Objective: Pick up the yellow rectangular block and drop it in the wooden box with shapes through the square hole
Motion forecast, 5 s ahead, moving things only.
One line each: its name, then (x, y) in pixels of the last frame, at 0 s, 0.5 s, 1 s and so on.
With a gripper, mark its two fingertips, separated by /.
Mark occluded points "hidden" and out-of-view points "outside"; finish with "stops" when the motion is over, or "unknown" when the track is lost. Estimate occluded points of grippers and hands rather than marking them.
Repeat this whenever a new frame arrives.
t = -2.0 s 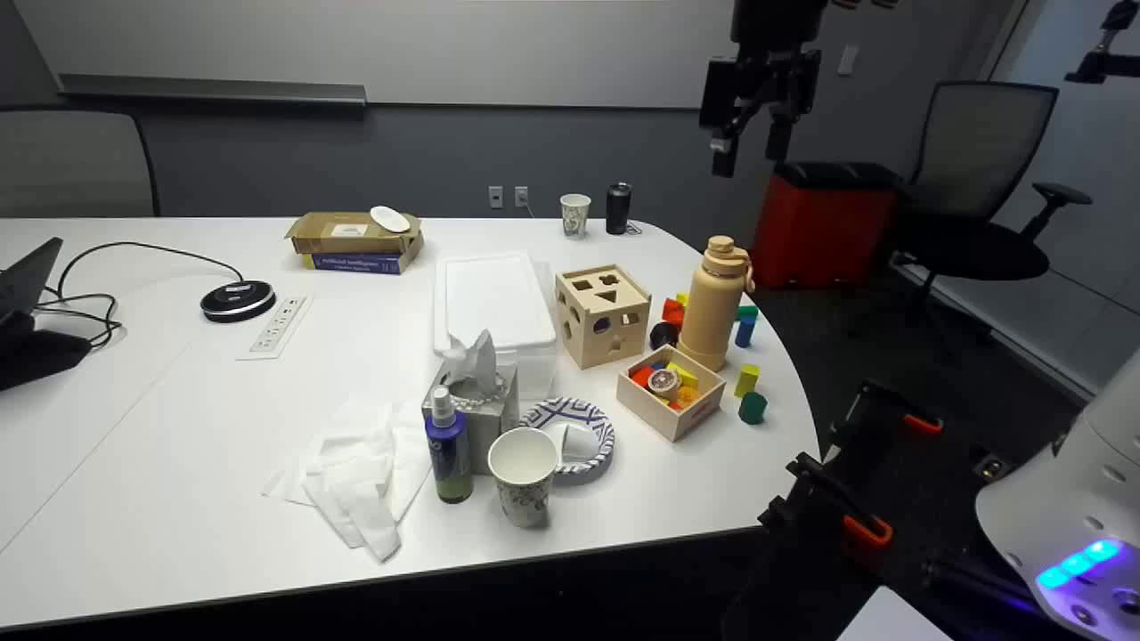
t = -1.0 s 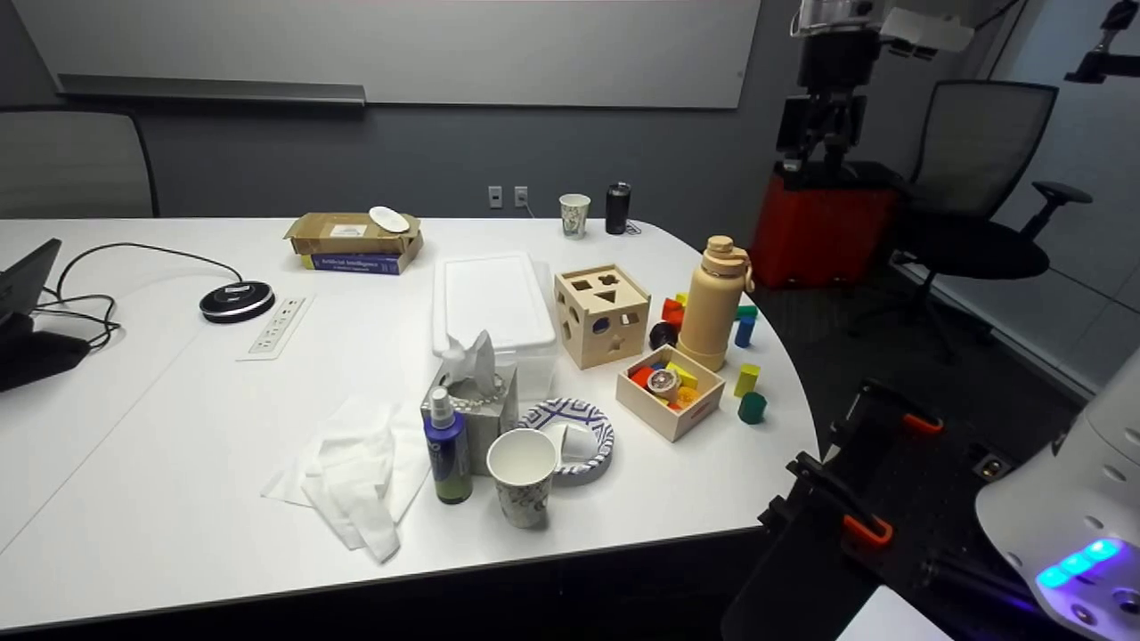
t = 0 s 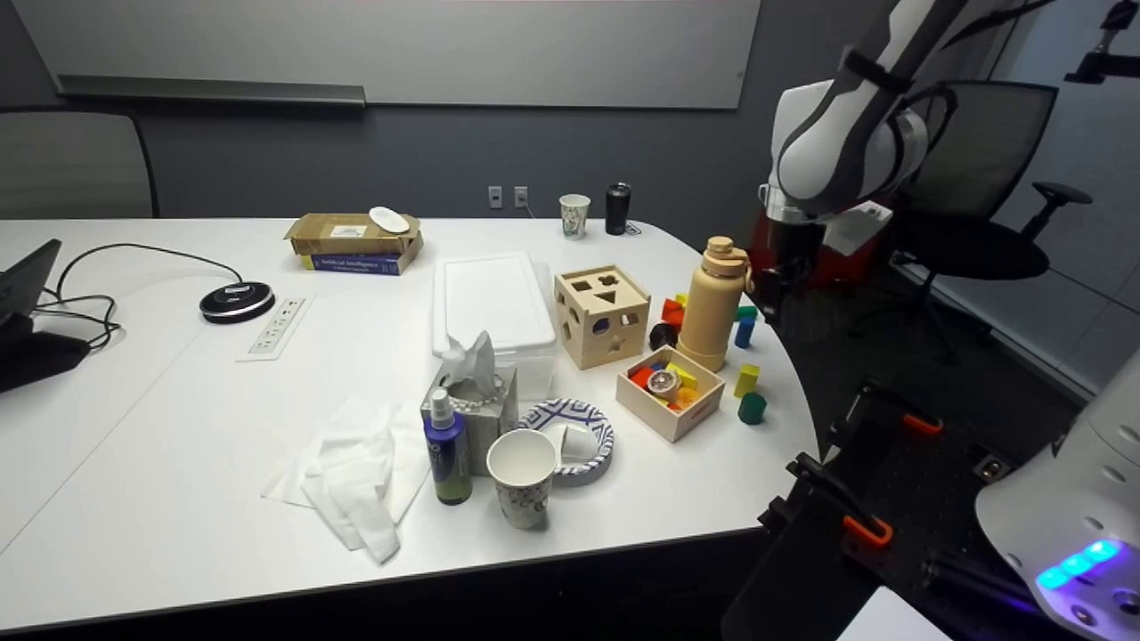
dark green block: (752, 408) (752, 408) (752, 408) (752, 408) (752, 408) (752, 408) (760, 406) (773, 404) (784, 402) stops
gripper: (798, 299)/(774, 321) (789, 326)/(772, 353) (777, 338)/(763, 367) (766, 345)/(755, 376) (756, 346)/(747, 379) (754, 350)/(745, 383) (766, 380)/(760, 415) (761, 383)/(756, 418) (749, 379)/(744, 414) (743, 377)/(739, 407) (741, 389)/(740, 401)

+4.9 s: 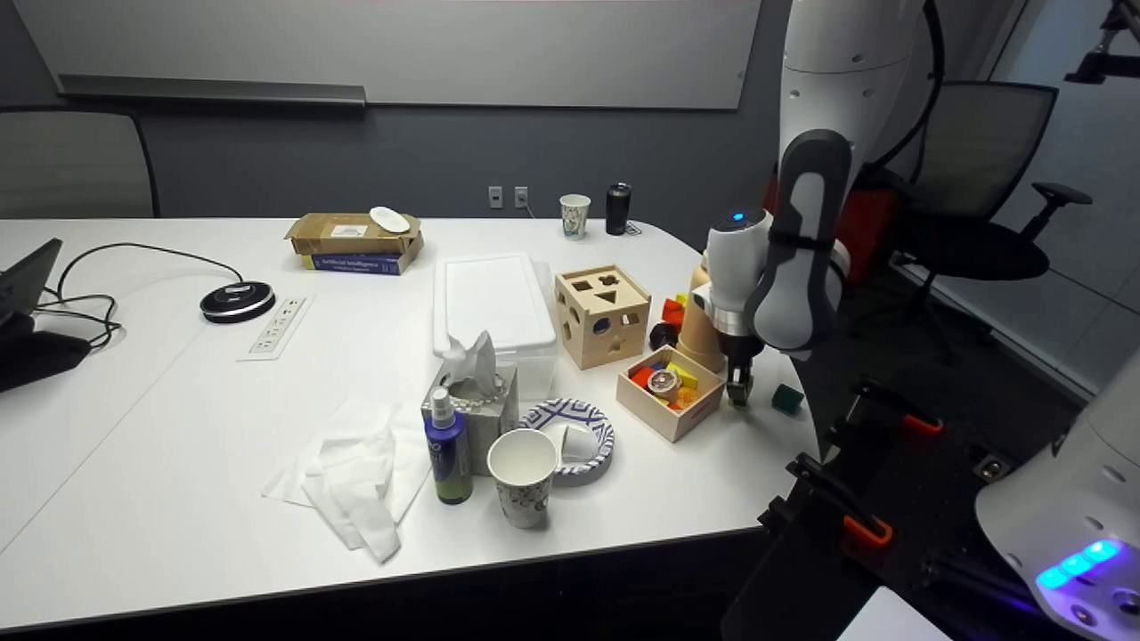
yellow rectangular block: (739, 386) (745, 382) (756, 345) (720, 266) (650, 169) (595, 202) (577, 237) (580, 255) (582, 265) (583, 272) (584, 274)
gripper: (742, 388)/(740, 401) (744, 388)/(743, 401) (764, 355)/(763, 368) (731, 263)/(726, 272) (655, 175)/(645, 179) (597, 208)/(586, 212) (582, 245)/(570, 249) (588, 259)/(574, 263) (590, 271)/(577, 274) stops

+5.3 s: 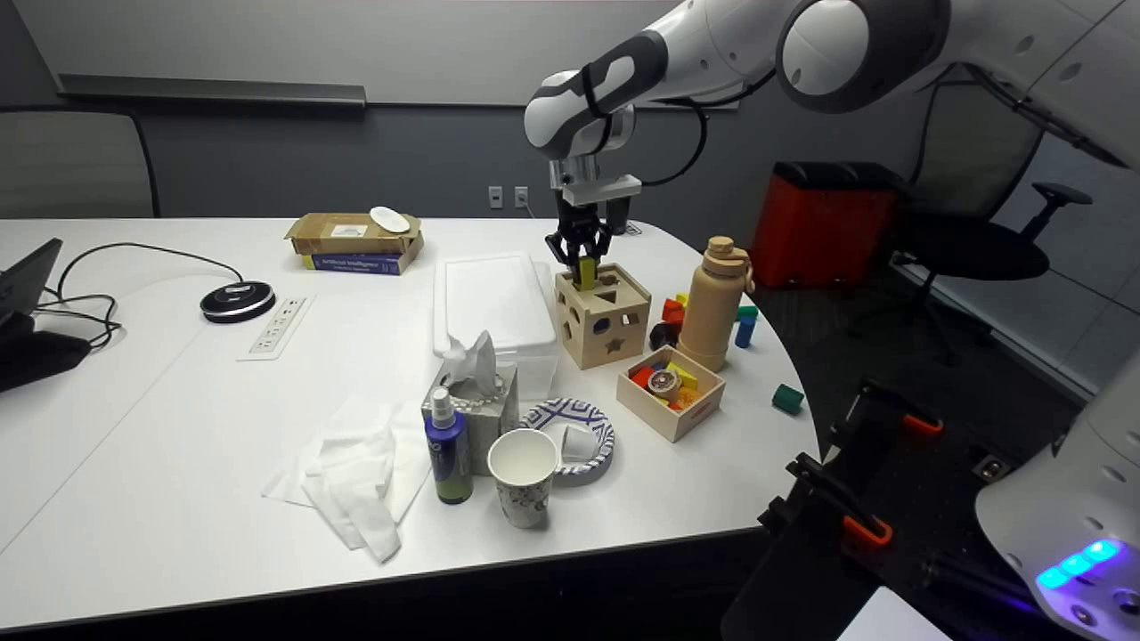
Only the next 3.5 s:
yellow rectangular block: (584, 274) (584, 274) (584, 277) hidden hidden (611, 340) stops
gripper: (593, 279)/(579, 283) (592, 278)/(578, 282) (592, 281)/(578, 285) (592, 281)/(575, 285) (594, 256)/(555, 263) (587, 233)/(546, 238) (587, 196)/(543, 200) (606, 178)/(560, 183)

